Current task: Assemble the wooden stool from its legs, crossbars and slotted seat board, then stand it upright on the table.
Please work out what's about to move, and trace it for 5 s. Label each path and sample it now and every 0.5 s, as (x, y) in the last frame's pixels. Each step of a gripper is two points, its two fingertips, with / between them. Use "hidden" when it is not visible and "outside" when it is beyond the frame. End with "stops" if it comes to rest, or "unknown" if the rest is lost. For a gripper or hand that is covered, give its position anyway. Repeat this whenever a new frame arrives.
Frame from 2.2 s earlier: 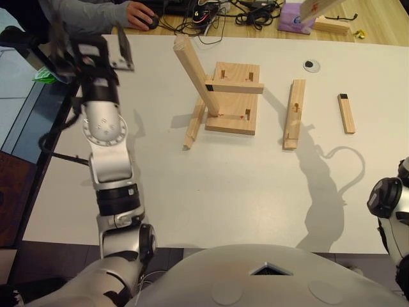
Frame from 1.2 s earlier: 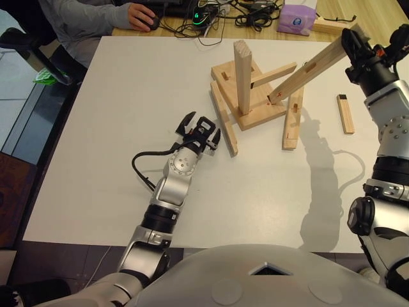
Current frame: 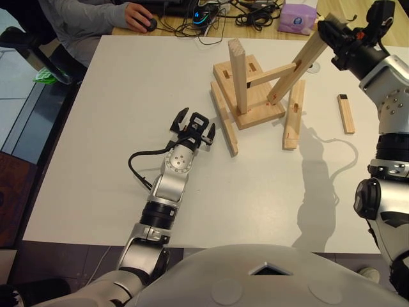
slotted wooden seat board: (249, 91) (247, 94) (244, 94) (253, 91) (255, 91) (254, 91) (254, 91) (254, 89) (260, 83) (271, 90) (282, 96)
long wooden leg: (239, 77) (236, 79) (235, 81) (257, 78) (260, 78) (257, 78) (258, 77) (261, 76) (278, 67) (294, 54) (309, 42)
long wooden leg: (304, 61) (292, 65) (291, 64) (305, 57) (307, 55) (308, 54) (308, 54) (309, 52) (317, 42) (336, 51) (355, 60)
short black-tipped wooden crossbar: (271, 75) (266, 76) (264, 77) (282, 70) (285, 69) (283, 70) (284, 70) (286, 68) (298, 56) (313, 54) (327, 52)
long wooden leg: (294, 114) (292, 116) (292, 116) (300, 114) (302, 114) (301, 114) (301, 114) (301, 114) (305, 115) (313, 115) (322, 116)
left gripper: (189, 108)/(213, 123) (190, 105)/(215, 120) (190, 105)/(215, 120) (190, 105)/(215, 120) (192, 106)/(217, 121) (190, 107)/(216, 122) (181, 108)/(208, 122) (180, 107)/(207, 122) (182, 107)/(209, 122) (186, 107)/(212, 122) (189, 108)/(215, 123)
right gripper: (319, 22)/(330, 19) (302, 26)/(313, 22) (299, 28)/(310, 24) (326, 12)/(351, 9) (301, 14)/(325, 13) (275, 75)/(280, 67) (291, 93)/(300, 89) (238, 118)/(249, 108) (251, 89)/(271, 83) (274, 80)/(291, 74) (296, 70)/(310, 66)

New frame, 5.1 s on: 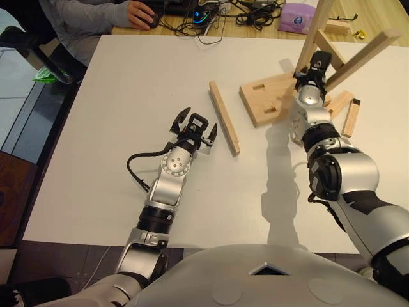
slotted wooden seat board: (284, 97) (282, 106) (280, 115) (279, 122) stops
long wooden leg: (313, 40) (294, 43) (275, 47) (260, 50) stops
long wooden leg: (359, 62) (347, 59) (335, 57) (326, 54) stops
short black-tipped wooden crossbar: (330, 52) (316, 55) (303, 57) (291, 59) stops
long wooden leg: (323, 116) (329, 120) (335, 123) (340, 126) (340, 126) (340, 126) (335, 123) (336, 122) (339, 123) (336, 122) (332, 120)
short black-tipped wooden crossbar: (351, 118) (353, 120) (355, 122) (357, 124) (357, 124) (357, 124) hidden (357, 125) (357, 125) (356, 128) (355, 134)
left gripper: (190, 108)/(215, 123) (194, 104)/(222, 118) (198, 99)/(229, 112) (202, 95)/(235, 107) (188, 87)/(225, 96) (179, 85)/(218, 92) (179, 86)/(219, 93) (178, 85)/(217, 91) (176, 87)/(215, 92) (174, 91)/(213, 97) (171, 96)/(210, 101)
right gripper: (300, 68)/(314, 64) (292, 85)/(308, 79) (283, 101)/(301, 95) (288, 112)/(307, 105) (344, 123)/(374, 121) (360, 128)/(397, 129) (344, 119)/(381, 118) (343, 116)/(381, 117) (354, 118)/(391, 123) (352, 118)/(387, 126) (344, 119)/(377, 129)

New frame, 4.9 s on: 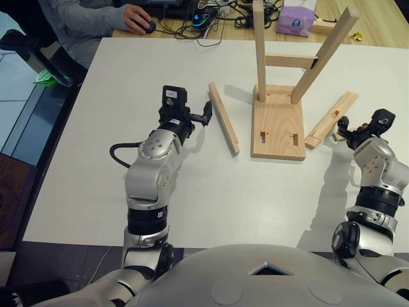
short black-tipped wooden crossbar: (354, 133) (357, 140) (367, 143) (371, 146) (371, 146) (371, 143) (369, 139) hidden (234, 67) (234, 85) (235, 115)
left gripper: (172, 95)/(211, 100) (169, 98)/(208, 103) (165, 105)/(203, 109) (165, 108)/(203, 112) (166, 108)/(204, 112) (165, 107)/(204, 111) (161, 93)/(201, 96) (149, 27)/(193, 27) (201, 29)/(234, 43) (242, 70)/(258, 88) (246, 105)/(250, 114)
right gripper: (344, 117)/(376, 128) (345, 127)/(378, 134) (360, 139)/(392, 143) (358, 141)/(389, 147) (357, 138)/(381, 148) (363, 139)/(377, 147) (360, 136)/(374, 143) outside (238, 50)/(251, 60) (238, 70)/(249, 78) (239, 102)/(247, 108)

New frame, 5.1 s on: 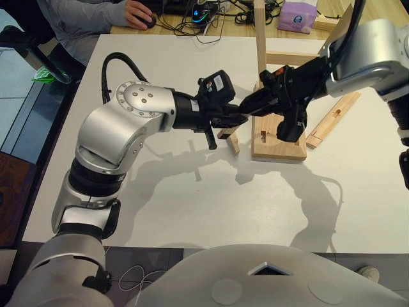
long wooden leg: (224, 118) (224, 118) (224, 118) (224, 118) (225, 118) (225, 118) (233, 118) (237, 118) (236, 118) stops
short black-tipped wooden crossbar: (235, 122) (214, 111) (193, 100) (180, 89) (209, 79) (200, 87) (213, 88) (223, 87) (221, 86) (220, 86) (227, 85)
left gripper: (247, 113)/(248, 120) (222, 105)/(224, 109) (197, 97)/(200, 98) (181, 89)/(185, 87) (211, 80)/(215, 78) (198, 86)/(203, 85) (213, 88)/(218, 87) (224, 84)/(228, 83) (221, 83)/(225, 81) (219, 84)/(224, 83) (225, 85)/(230, 84)
right gripper: (239, 109)/(246, 114) (258, 90)/(279, 73) (278, 72)/(312, 33) (300, 46)/(355, 0) (307, 29)/(373, 0) (304, 29)/(371, 0) (303, 32)/(366, 0) (298, 39)/(355, 0) (294, 43)/(348, 0) (293, 44)/(346, 0) (291, 46)/(342, 0)

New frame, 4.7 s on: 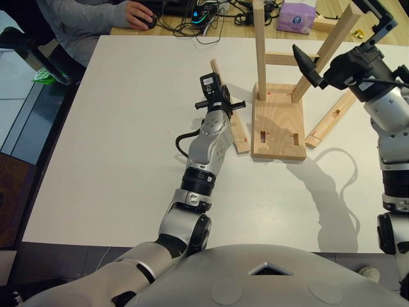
long wooden leg: (233, 118) (230, 122) (213, 133) (209, 133) stops
short black-tipped wooden crossbar: (221, 86) (226, 89) (213, 107) (202, 104) (190, 78) (208, 68) (221, 60) (216, 63) (211, 102) (209, 111) (208, 115)
left gripper: (220, 85)/(225, 84) (223, 88)/(230, 88) (210, 107)/(217, 107) (199, 104)/(206, 103) (187, 81)/(197, 77) (204, 72)/(216, 68) (217, 65)/(230, 61) (215, 64)/(225, 59) (210, 96)/(219, 98) (206, 108)/(214, 110) (206, 113)/(214, 116)
right gripper: (293, 44)/(345, 0) (290, 47)/(339, 0) (290, 52)/(334, 0) (287, 56)/(328, 0) (269, 90)/(299, 39) (242, 100)/(256, 75) (219, 105)/(220, 101) (230, 105)/(231, 102) (282, 114)/(282, 111) (280, 114)/(280, 112) (277, 115)/(277, 113)

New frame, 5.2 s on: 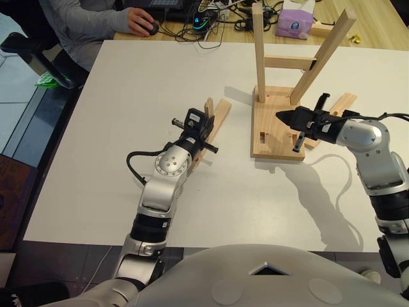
long wooden leg: (209, 135) (208, 132) (207, 132) (208, 132) (208, 131) (209, 131) (209, 131) (214, 131) (224, 132) (225, 127) (226, 113)
short black-tipped wooden crossbar: (209, 115) (206, 111) (206, 112) (207, 111) (205, 111) (206, 111) (209, 111) (215, 111) (227, 112) (231, 107) (240, 95)
left gripper: (206, 113)/(214, 116) (199, 106)/(214, 110) (185, 0)/(214, 3) (202, 56)/(219, 61) (200, 55)/(218, 60) (204, 54)/(222, 59) (162, 64)/(181, 68) (162, 94)/(180, 99) (219, 136)/(234, 143) (211, 122)/(225, 129) (183, 92)/(196, 96)
right gripper: (275, 116)/(276, 113) (274, 118)/(274, 115) (273, 119)/(273, 116) (273, 121)/(273, 119) (271, 123)/(271, 121) (269, 125)/(270, 123) (273, 125)/(273, 123) (260, 121)/(263, 115) (235, 115)/(243, 103) (223, 111)/(232, 101) (229, 88)/(235, 84)

